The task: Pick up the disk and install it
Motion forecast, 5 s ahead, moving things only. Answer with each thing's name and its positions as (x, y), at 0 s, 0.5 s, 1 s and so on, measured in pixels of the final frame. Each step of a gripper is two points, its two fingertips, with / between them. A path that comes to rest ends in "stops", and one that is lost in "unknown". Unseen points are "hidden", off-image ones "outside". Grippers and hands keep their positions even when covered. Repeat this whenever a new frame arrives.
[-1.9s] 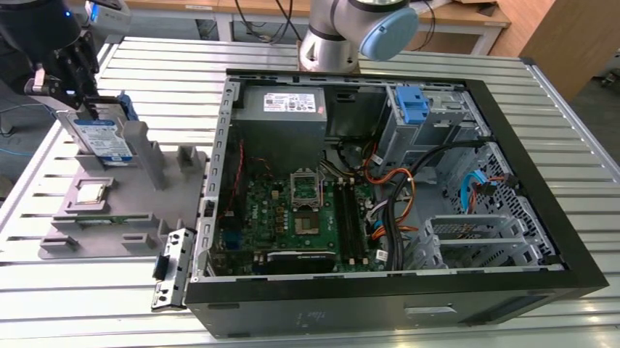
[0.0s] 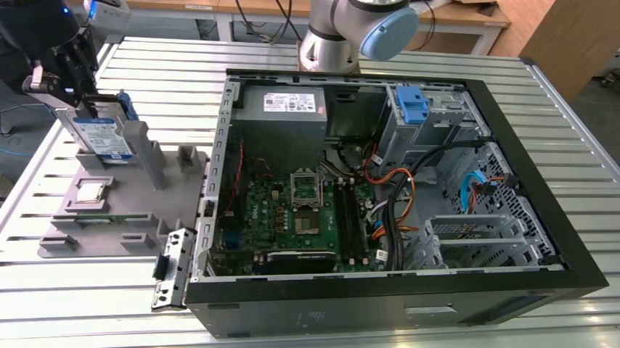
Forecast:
hard disk in blue caddy: (104, 134) (103, 134) (103, 133) (103, 132) (102, 132) (102, 131) (102, 131) (101, 130) (99, 128) (97, 123) (96, 122)
gripper: (95, 105)/(89, 116) (95, 104)/(89, 116) (94, 104)/(88, 116) (93, 102)/(87, 114) (93, 102)/(87, 114) (93, 102)/(87, 114) (93, 102)/(87, 113) (92, 100)/(86, 112) (90, 97)/(84, 109) (87, 92)/(81, 104) (87, 91)/(80, 103)

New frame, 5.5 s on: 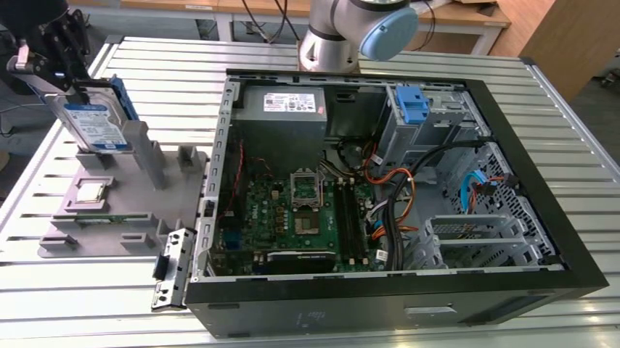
hard disk in blue caddy: (96, 122) (95, 121) (94, 119) (91, 113) (86, 105) (82, 96) (77, 86) (73, 77) (68, 70) (65, 64) (61, 59)
gripper: (87, 91)/(80, 103) (86, 91)/(80, 102) (85, 88)/(78, 100) (82, 83)/(75, 95) (77, 74)/(69, 86) (70, 63)/(62, 75) (64, 52)/(55, 64) (57, 40)/(48, 52) (49, 28)/(40, 40) (45, 21)/(35, 32) (45, 20)/(35, 32)

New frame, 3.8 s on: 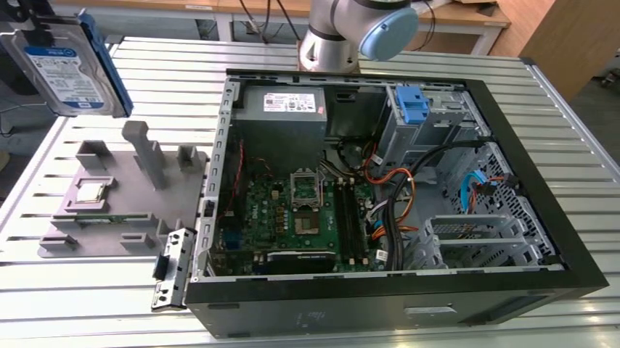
hard disk in blue caddy: (70, 72) (66, 66) (63, 61) (59, 56) (55, 49) (49, 38) (43, 27) (38, 18) (36, 15) (38, 15) (46, 15)
gripper: (52, 33)/(43, 45) (46, 22)/(36, 33) (45, 21)/(35, 32) (43, 17)/(33, 29) (35, 4)/(25, 16) outside/(15, 1) outside outside outside outside outside

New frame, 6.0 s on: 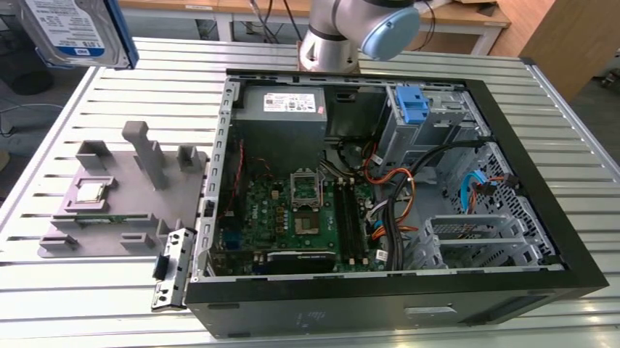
hard disk in blue caddy: (69, 16) (84, 17) (99, 17) (115, 18) (131, 19) (148, 19) (166, 20) (184, 21) (203, 21) (222, 22) (241, 22)

